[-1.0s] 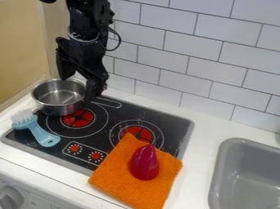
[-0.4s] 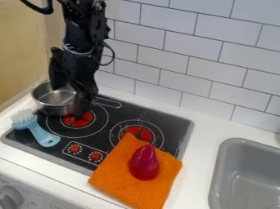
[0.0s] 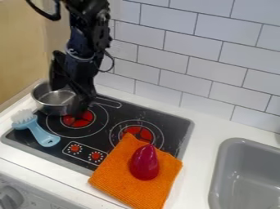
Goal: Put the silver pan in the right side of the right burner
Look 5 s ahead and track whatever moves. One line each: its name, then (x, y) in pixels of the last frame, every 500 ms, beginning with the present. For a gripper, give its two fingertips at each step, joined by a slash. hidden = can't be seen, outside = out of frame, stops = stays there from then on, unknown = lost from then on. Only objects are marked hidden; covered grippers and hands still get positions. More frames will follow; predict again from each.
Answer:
silver pan with wire handle: (60, 97) (60, 97) (60, 97) (61, 97) (60, 94) (78, 98) (110, 107) (142, 117) (164, 124) (169, 127) (169, 128)
black robot gripper: (53, 90)/(74, 116) (62, 94)/(80, 116) (65, 103)/(81, 120) (68, 106)/(76, 118) (67, 105)/(72, 113) (84, 109)/(89, 118) (117, 120)/(121, 130) (149, 131)/(153, 143) (170, 140)/(174, 152) (174, 143)/(179, 157) (174, 133)/(188, 162)

